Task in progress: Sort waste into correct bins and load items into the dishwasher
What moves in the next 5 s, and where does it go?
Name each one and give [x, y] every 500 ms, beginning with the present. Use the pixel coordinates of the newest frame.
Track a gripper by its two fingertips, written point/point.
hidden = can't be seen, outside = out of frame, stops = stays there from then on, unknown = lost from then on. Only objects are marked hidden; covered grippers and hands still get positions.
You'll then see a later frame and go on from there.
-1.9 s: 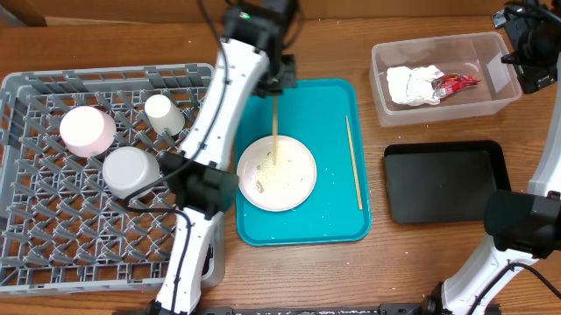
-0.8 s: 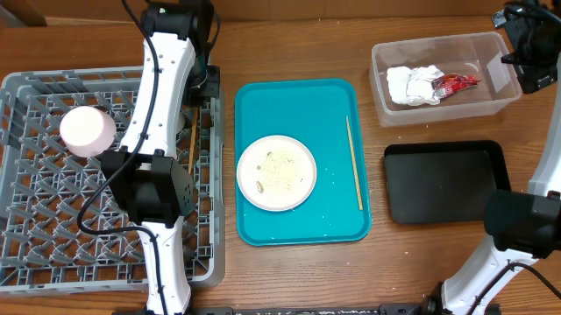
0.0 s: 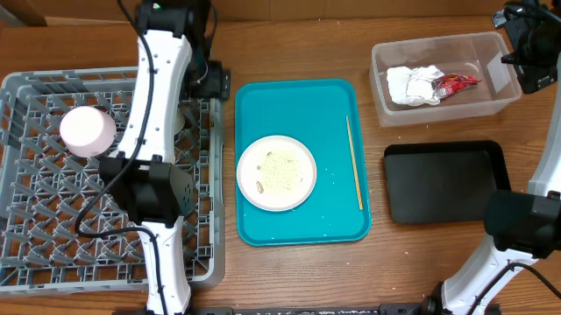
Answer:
wooden chopstick: [354, 163] [354, 163] [354, 163] [354, 163] [354, 163] [354, 163] [347, 167] [311, 160] [233, 123] [186, 128] [194, 146]
robot's left gripper: [187, 98]/[225, 97] [296, 85]/[325, 86] [345, 122]/[372, 123] [342, 136]/[360, 136] [343, 138]/[359, 137] [340, 145]/[355, 145] [348, 149]/[348, 149] [310, 144]/[311, 144] [223, 90]/[224, 90] [186, 106]/[186, 106] [192, 125]/[207, 125]

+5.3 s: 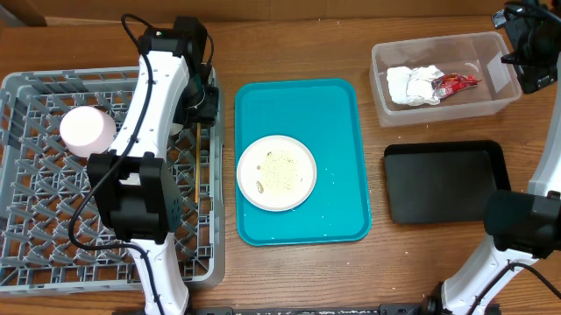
pale pink plate: [276, 173] [276, 173] [276, 173] [276, 173] [276, 173] [276, 173] [276, 173] [276, 173] [292, 176] [308, 175] [311, 175]
rice with food scraps: [279, 171] [279, 171] [279, 171] [279, 171] [279, 171] [279, 171] [279, 171] [279, 171] [295, 175] [311, 174] [314, 174]
robot's left gripper: [189, 126]/[209, 127] [191, 109]/[231, 105] [164, 100]/[208, 82] [124, 101]/[170, 84] [106, 104]/[153, 86] stops
robot's right gripper: [500, 30]/[522, 76] [500, 30]/[522, 76] [500, 30]/[522, 76] [500, 30]/[522, 76] [450, 35]/[474, 79] [316, 92]/[360, 104] [320, 146]/[333, 148] [311, 175]/[323, 177] [328, 180]/[334, 182] [348, 159]/[353, 161] [279, 159]/[305, 159]

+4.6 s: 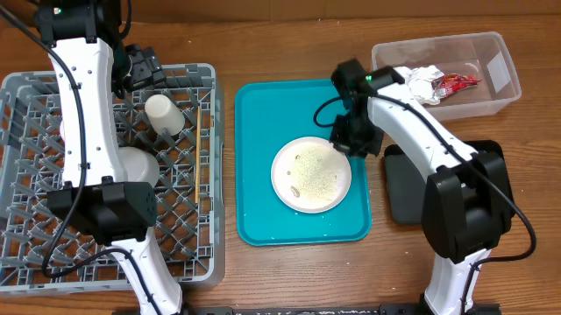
pale pink plate: [311, 175] [311, 175] [311, 175] [311, 175] [310, 176] [311, 178] [322, 166] [353, 156] [399, 152] [449, 144] [451, 140]
rice with food scraps: [314, 174] [314, 174] [314, 174] [314, 174] [313, 173] [314, 173] [324, 162] [355, 155] [396, 158] [447, 154] [450, 158]
robot's right gripper: [344, 153]/[349, 154] [266, 166]/[292, 164] [262, 176]/[281, 172] [265, 178]/[279, 176] [266, 187]/[277, 185] [276, 185]/[276, 185] [279, 171]/[279, 171] [304, 158]/[304, 158] [363, 134]/[363, 134] [434, 103]/[434, 103] [457, 101]/[457, 101]

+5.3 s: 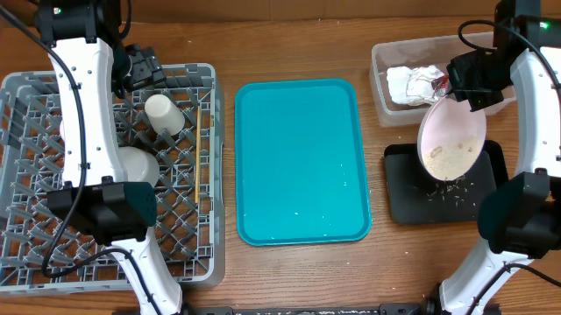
pale pink plate: [451, 137] [452, 138] [452, 141] [452, 144] [453, 145] [453, 144] [410, 118] [306, 98] [232, 106] [209, 119] [194, 117]
rice with food scraps: [451, 160] [449, 167] [448, 175] [447, 184] stops
robot's right gripper: [447, 96]/[447, 96] [456, 97]/[456, 97] [456, 102]/[456, 103] [469, 108]/[469, 108] [467, 104]/[467, 104] [468, 105]/[468, 105] [422, 86]/[422, 86] [285, 77]/[285, 77] [236, 79]/[236, 79] [194, 89]/[194, 89] [193, 82]/[195, 87]

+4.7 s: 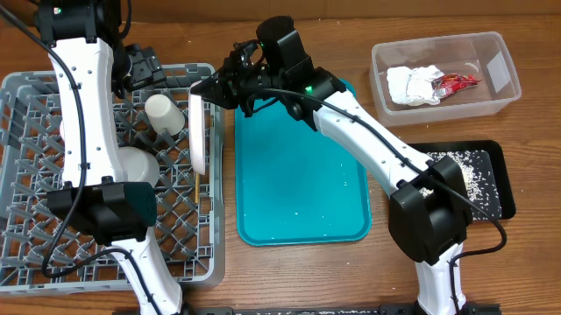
pale pink plate: [197, 129] [191, 106] [189, 100] stops
robot's right gripper: [194, 92]/[194, 92] [185, 65]/[196, 85] [208, 53]/[220, 73] [311, 53]/[337, 79] [382, 129]/[432, 152] [387, 141]/[441, 159] [397, 149]/[454, 157] [397, 158]/[449, 165] [379, 171]/[423, 162] [375, 183]/[416, 168] [378, 188]/[423, 168]

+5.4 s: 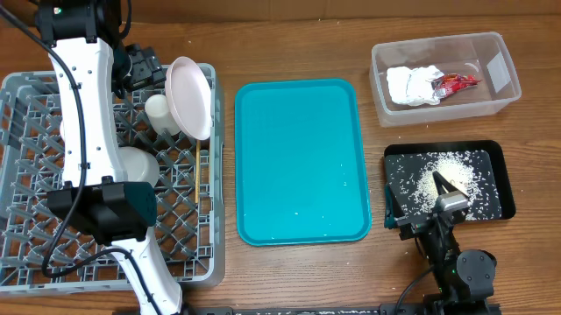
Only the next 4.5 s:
robot's left gripper: [107, 104]/[154, 86] [107, 104]/[154, 86] [107, 104]/[154, 86] [107, 104]/[154, 86] [107, 104]/[154, 86] [108, 104]/[154, 86] [127, 84]/[177, 71] [123, 76]/[178, 65] [128, 73]/[183, 65] [158, 111]/[207, 115]
robot's right gripper: [388, 185]/[434, 173] [412, 177]/[460, 175] stops

